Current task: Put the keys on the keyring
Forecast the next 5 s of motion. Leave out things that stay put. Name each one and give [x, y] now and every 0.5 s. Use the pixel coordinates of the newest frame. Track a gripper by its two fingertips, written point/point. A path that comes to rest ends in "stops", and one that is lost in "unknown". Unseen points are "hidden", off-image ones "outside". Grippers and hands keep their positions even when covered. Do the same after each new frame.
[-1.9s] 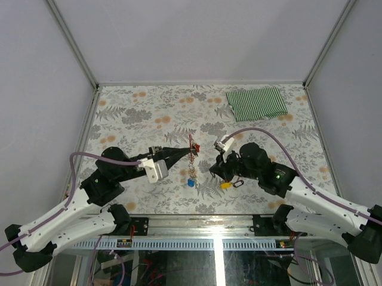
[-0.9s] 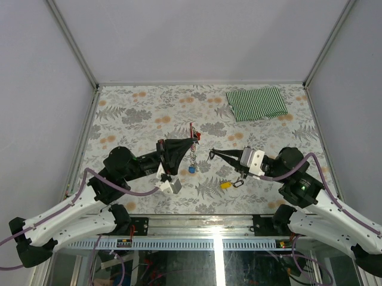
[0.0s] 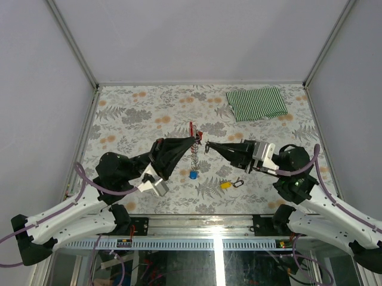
red-handled keyring with blue tag: [193, 149] [195, 149] [195, 148] [195, 148] [195, 150] [194, 149] [194, 150] [194, 152] [189, 160] [186, 166] [187, 167]
key with black tag: [207, 147] [203, 145] [202, 144] [202, 144] [202, 143] [201, 142] [200, 145] [199, 150] [192, 160] [189, 164] [191, 164]
robot's left gripper: [197, 139]/[197, 140] [196, 138]/[196, 138] [197, 139]/[197, 139] [197, 139]/[197, 139] [197, 139]/[198, 139] [198, 140]/[198, 140] [199, 141]/[199, 141] [194, 143]/[194, 143] [186, 155]/[186, 155] stops
robot's right gripper: [208, 143]/[208, 143] [205, 140]/[205, 140] [203, 140]/[203, 140] [204, 137]/[204, 137] [204, 136]/[204, 136] [203, 134]/[203, 134] [202, 138]/[204, 132] [213, 150]/[217, 136] [201, 157]/[201, 146] [197, 158]/[196, 147] [193, 158]/[192, 148]

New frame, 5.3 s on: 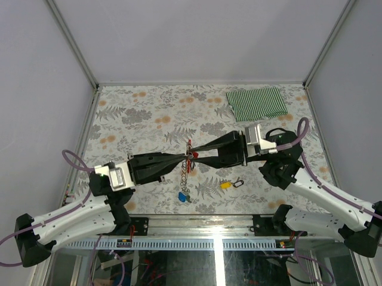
red-handled keyring with blue tag: [187, 169] [187, 168] [193, 167] [205, 164] [211, 166] [209, 167] [209, 167] [211, 167] [209, 168] [208, 168] [202, 161]
key with black tag: [192, 164] [192, 164] [197, 162] [209, 160] [214, 161] [212, 163] [212, 164] [213, 164] [213, 164] [212, 165] [205, 158]
robot's left gripper: [185, 156]/[185, 156] [186, 156]/[186, 156] [187, 152]/[189, 160] [196, 152]/[198, 160] [206, 155]/[207, 161] [210, 155]/[211, 161] [210, 157]/[211, 160] [211, 156]/[211, 160] [212, 158]/[212, 159] [210, 159]/[210, 159] [203, 151]/[203, 151]
robot's right gripper: [191, 158]/[190, 150] [189, 156]/[189, 154] [191, 155]/[191, 155] [208, 150]/[208, 150] [213, 153]/[213, 153] [211, 155]/[211, 155] [211, 156]/[211, 156] [211, 156]/[211, 156] [210, 157]/[210, 157] [207, 157]/[207, 150] [209, 141]/[213, 134]

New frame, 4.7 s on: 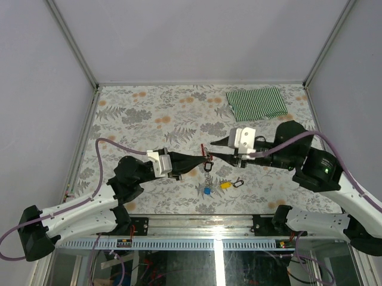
red-handled keyring with blue tag: [206, 167] [199, 156] [198, 157] [197, 154] [197, 156] [197, 157] [197, 158] [196, 159] [197, 160] [197, 162] [199, 172]
key with black tag: [208, 165] [202, 153] [201, 151] [200, 151] [200, 151] [201, 152] [201, 154] [201, 154] [200, 155] [201, 157] [203, 169]
robot's left gripper: [208, 158]/[208, 158] [200, 146]/[200, 146] [199, 144]/[199, 144] [198, 144]/[198, 144] [197, 143]/[197, 143] [198, 146]/[198, 146] [198, 147]/[198, 147] [199, 148]/[199, 148] [199, 149]/[199, 149] [198, 150]/[198, 150] [200, 163]/[200, 163]
robot's right gripper: [209, 152]/[210, 143] [206, 139]/[212, 132] [201, 143]/[207, 139] [200, 144]/[201, 143] [201, 143]/[201, 143] [202, 144]/[203, 144] [201, 145]/[205, 143] [202, 146]/[206, 142] [200, 149]/[204, 144] [206, 155]/[210, 146] [204, 167]/[204, 157]

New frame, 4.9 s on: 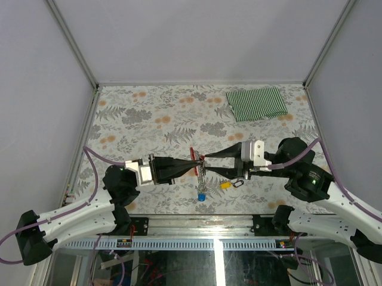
red-handled keyring with blue tag: [199, 172] [199, 173] [200, 175] [200, 177] [205, 172] [211, 171] [213, 171] [212, 172] [211, 172] [210, 168] [199, 165]
key with black tag: [204, 168] [203, 172] [204, 174] [204, 175] [210, 170] [215, 167] [216, 168] [215, 168] [215, 169] [212, 168] [201, 160]
robot's left gripper: [200, 162]/[200, 162] [200, 166]/[200, 167] [200, 169]/[200, 169] [201, 170]/[201, 170] [203, 162]/[204, 167] [207, 161]/[208, 166] [214, 159]/[214, 164] [214, 159]/[215, 164] [215, 161]/[215, 162] [211, 162]/[211, 162] [198, 152]/[198, 152]
robot's right gripper: [204, 166]/[205, 156] [202, 171]/[202, 162] [201, 171]/[201, 166] [201, 169]/[201, 169] [207, 161]/[207, 161] [216, 159]/[216, 159] [216, 159]/[216, 159] [216, 159]/[216, 159] [215, 160]/[215, 160] [212, 160]/[212, 153] [201, 145]/[207, 138]

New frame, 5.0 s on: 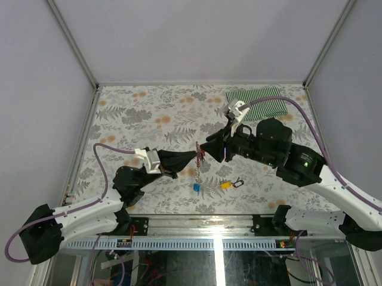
red-handled keyring with blue tag: [198, 165] [189, 164] [190, 168] [189, 169] [191, 171] [197, 170] [202, 169] [203, 169] [204, 170] stops
key with black tag: [200, 159] [190, 155] [192, 161] [192, 166] [194, 168] [201, 165] [207, 162] [207, 164] [208, 166] stops
robot's left gripper: [197, 151]/[197, 151] [184, 145]/[184, 145] [186, 155]/[186, 155] [188, 159]/[188, 160] [188, 161]/[188, 161] [187, 157]/[187, 162] [194, 153]/[195, 159] [200, 156]/[201, 162] [204, 158]/[205, 165] [206, 159]/[206, 164] [207, 161]/[207, 162]
robot's right gripper: [201, 145]/[206, 138] [195, 153]/[199, 146] [197, 164]/[198, 155] [193, 167]/[193, 159] [190, 165]/[190, 162] [195, 162]/[195, 162] [207, 156]/[207, 156] [211, 160]/[211, 160] [209, 161]/[209, 161] stops

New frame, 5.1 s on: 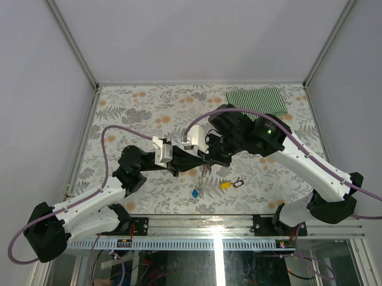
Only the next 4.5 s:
red-handled keyring with blue tag: [202, 173] [205, 175] [206, 169] [205, 172] [201, 172] [198, 165] [194, 163] [193, 164] [194, 164] [195, 168]
key with black tag: [208, 168] [209, 169] [209, 168] [209, 169] [206, 169] [201, 162] [197, 159] [196, 158] [196, 158] [198, 161]
robot's left gripper: [207, 161]/[207, 161] [207, 161]/[207, 163] [207, 160]/[207, 163] [207, 162]/[207, 162] [204, 161]/[204, 161] [197, 155]/[197, 155] [192, 150]/[192, 150] [191, 150]/[191, 150] [191, 150]/[192, 150] [194, 153]/[194, 153]
robot's right gripper: [208, 163]/[208, 163] [208, 163]/[208, 163] [208, 162]/[208, 162] [208, 162]/[208, 162] [209, 160]/[209, 156] [206, 150]/[209, 145] [202, 147]/[205, 145] [198, 149]/[201, 146] [196, 156]/[199, 152] [206, 155]/[208, 149]

